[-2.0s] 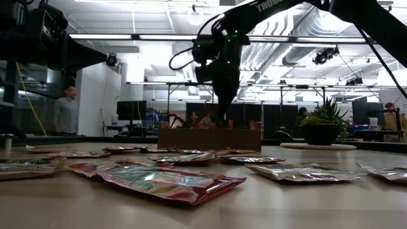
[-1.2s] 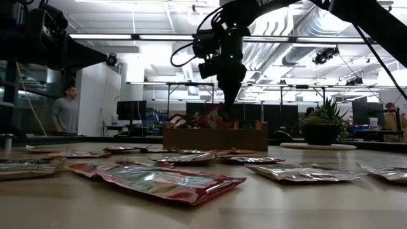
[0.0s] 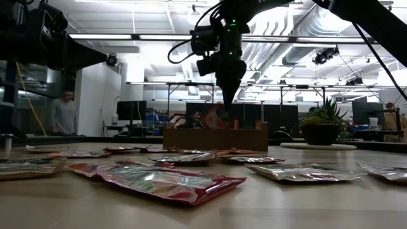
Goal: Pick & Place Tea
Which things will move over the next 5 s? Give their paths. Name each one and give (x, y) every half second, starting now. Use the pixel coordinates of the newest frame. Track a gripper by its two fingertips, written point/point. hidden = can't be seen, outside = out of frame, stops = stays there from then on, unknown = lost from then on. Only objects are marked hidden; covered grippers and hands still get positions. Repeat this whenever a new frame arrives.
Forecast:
robot's left gripper: (104, 48)/(104, 48) (104, 48)/(104, 48) (104, 48)/(104, 48) (104, 48)/(104, 48) (104, 48)/(104, 48) (104, 48)/(104, 48) (104, 48)/(104, 48) (104, 47)/(104, 47) (106, 50)/(106, 50) (106, 38)/(106, 37) (104, 33)/(105, 25)
robot's right gripper: (227, 108)/(227, 109) (224, 108)/(224, 109) (228, 87)/(228, 92) (261, 74)/(261, 81) (280, 67)/(279, 77) (281, 70)/(278, 80) (269, 66)/(268, 76) (263, 67)/(265, 77) (261, 70)/(264, 78) (261, 70)/(264, 78) (264, 53)/(265, 61)

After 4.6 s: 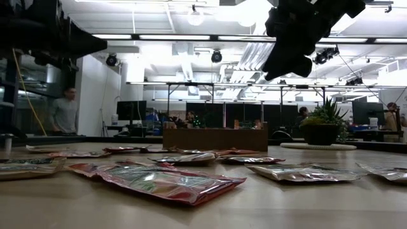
robot's left gripper: (105, 34)/(105, 31) (104, 33)/(105, 25) (104, 33)/(105, 25) (104, 33)/(104, 25) (88, 37)/(89, 29) (56, 84)/(62, 78) (67, 86)/(74, 80) (74, 88)/(81, 80) (65, 115)/(74, 108) (62, 126)/(72, 118) (66, 122)/(76, 116)
robot's right gripper: (263, 71)/(265, 79) (274, 50)/(275, 59) (304, 38)/(305, 48) (316, 39)/(316, 49) (315, 47)/(317, 56) (315, 48)/(317, 57) (315, 47)/(317, 56) (315, 45)/(316, 55) stops

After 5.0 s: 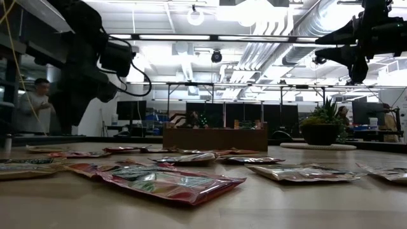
beige tea packet: (48, 149) (48, 149) (48, 149) (48, 149) (49, 148) (60, 142) (114, 116) (158, 102) (174, 113) (185, 116) (183, 125)
robot's left gripper: (66, 122)/(76, 116) (59, 124)/(70, 120) (53, 132)/(62, 130) (50, 141)/(58, 142) (55, 144)/(60, 144) (58, 143)/(58, 143) (119, 106)/(119, 106) (164, 83)/(164, 83) (182, 96)/(182, 96) (192, 96)/(192, 96) (191, 105)/(191, 105)

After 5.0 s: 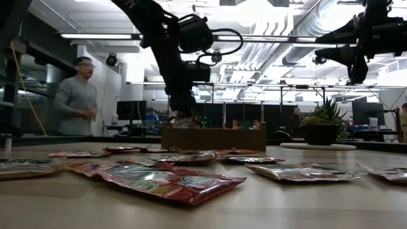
robot's left gripper: (191, 105)/(191, 105) (190, 106)/(190, 109) (186, 99)/(187, 105) (191, 77)/(194, 82) (172, 63)/(178, 64) (142, 67)/(149, 64) (154, 88)/(160, 80) (146, 107)/(150, 97) (138, 121)/(143, 110) (139, 121)/(144, 110) (144, 119)/(150, 108)
robot's right gripper: (315, 41)/(315, 52) (315, 42)/(315, 52) (315, 42)/(315, 52) (316, 40)/(315, 51) (316, 26)/(313, 38) (288, 21)/(287, 31) (251, 64)/(251, 65) (244, 90)/(244, 90) (206, 108)/(206, 108) (209, 132)/(209, 132) (207, 151)/(207, 151)

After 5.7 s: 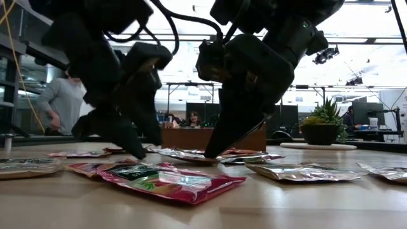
silvery beige tea packet: (188, 156) (188, 156) (188, 156) (188, 155) (188, 153) (188, 152) (184, 121) (179, 90) (177, 69) (179, 88) (182, 106)
robot's left gripper: (148, 139)/(164, 124) (161, 137)/(179, 118) (170, 136)/(188, 117) (177, 129)/(177, 128) (177, 129)/(177, 129) (177, 126)/(177, 126) (174, 77)/(174, 77) (173, 62)/(173, 62) (172, 55)/(172, 55) (180, 82)/(180, 82) (185, 90)/(185, 90)
robot's right gripper: (208, 157)/(208, 157) (207, 157)/(207, 157) (206, 156)/(206, 156) (206, 156)/(206, 156) (203, 137)/(203, 137) (228, 52)/(228, 52) (265, 20)/(265, 20) (296, 35)/(296, 35) (294, 46)/(294, 46) (291, 49)/(291, 49) (291, 50)/(291, 50)

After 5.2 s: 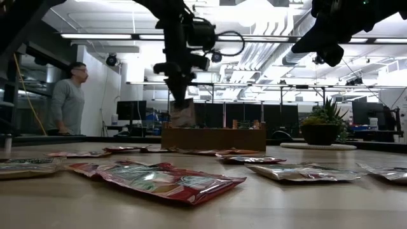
robot's left gripper: (182, 95)/(182, 95) (181, 106)/(181, 106) (181, 106)/(179, 107) (180, 100)/(177, 101) (194, 68)/(194, 67) (205, 46)/(205, 46) (225, 7)/(225, 7) (255, 4)/(255, 4) (321, 35)/(321, 35) (292, 89)/(292, 89) (265, 106)/(265, 106)
robot's right gripper: (291, 50)/(291, 50) (291, 50)/(291, 50) (292, 51)/(292, 51) (292, 51)/(292, 51) (295, 55)/(295, 55) (301, 60)/(301, 60) (309, 64)/(309, 64) (315, 66)/(315, 66) (320, 75)/(320, 75) (337, 94)/(337, 94) (340, 99)/(340, 99)

